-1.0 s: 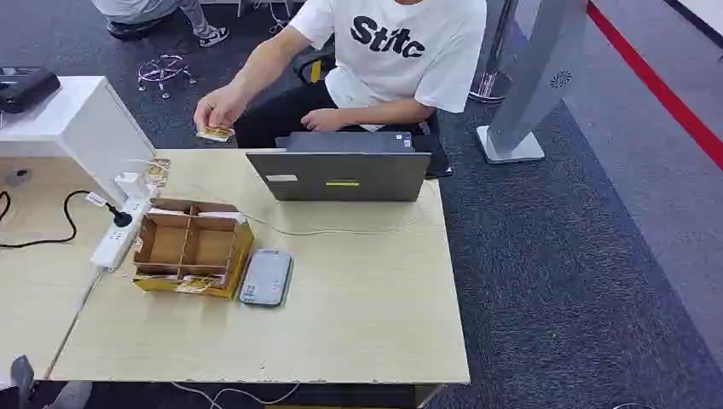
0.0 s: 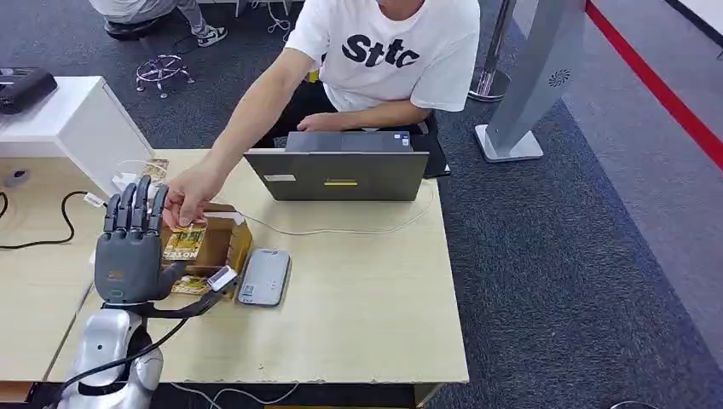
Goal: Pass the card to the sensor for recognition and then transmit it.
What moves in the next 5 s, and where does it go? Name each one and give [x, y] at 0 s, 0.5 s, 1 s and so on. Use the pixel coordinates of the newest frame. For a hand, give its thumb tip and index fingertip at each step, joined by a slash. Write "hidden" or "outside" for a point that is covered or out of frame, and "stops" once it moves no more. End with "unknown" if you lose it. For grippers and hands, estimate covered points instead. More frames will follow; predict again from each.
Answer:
yellow printed card: [185, 241] [184, 233] [204, 235] [244, 263] [249, 280] [248, 282] [242, 257] [216, 239] [191, 220] [223, 146] [255, 174]
robot hand: [182, 264]/[163, 188] [177, 237]/[175, 223] [201, 242]/[199, 229] [246, 271]/[247, 255] [245, 285]/[248, 271] [244, 287]/[247, 273] [240, 266]/[242, 252] [216, 252]/[214, 235] [191, 238]/[186, 218] [193, 251]/[169, 191] [200, 274]/[190, 213]
human hand on the left: [184, 221]/[171, 224] [183, 219]/[168, 219] [186, 125]/[192, 139] [365, 14]/[358, 10] [368, 9]/[361, 4] [368, 11]/[361, 7] [350, 27]/[342, 24] [278, 103]/[266, 103] [205, 180]/[190, 182] [218, 141]/[207, 146] [254, 150]/[253, 153]

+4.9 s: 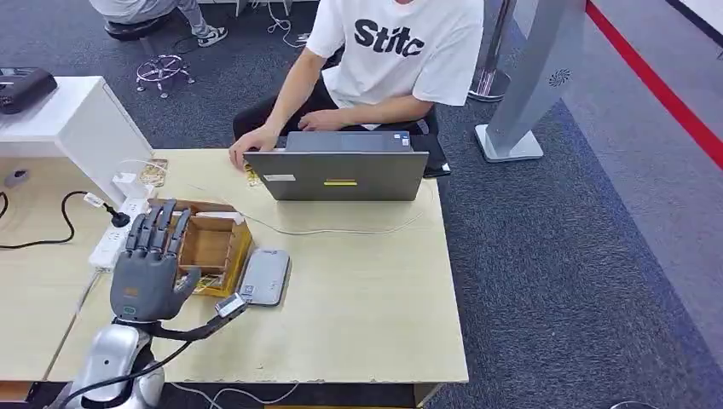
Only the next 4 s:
yellow printed card: [195, 284] [195, 284] hidden hidden hidden [195, 284] [193, 280] [164, 229] [147, 227]
robot hand: [198, 271]/[186, 210] [209, 284]/[204, 226] [224, 300]/[225, 240] [225, 305]/[229, 245] [213, 300]/[216, 251] [199, 292]/[200, 263] [192, 285]/[190, 269] [166, 233]/[159, 223] [152, 228]/[145, 218]
human hand on the left: [244, 164]/[239, 169] [296, 94]/[305, 86] [297, 91]/[305, 82] [300, 93]/[304, 84] [302, 96]/[303, 86] [303, 97]/[305, 85] [304, 97]/[305, 86] [264, 85]/[263, 96] [152, 186]/[140, 210]
human hand on the right: [307, 114]/[298, 124] [304, 106]/[294, 115] [305, 105]/[295, 114] [308, 102]/[297, 114] [311, 101]/[298, 115] [313, 101]/[301, 116] [314, 101]/[302, 116] [300, 107]/[293, 115] [308, 122]/[299, 128]

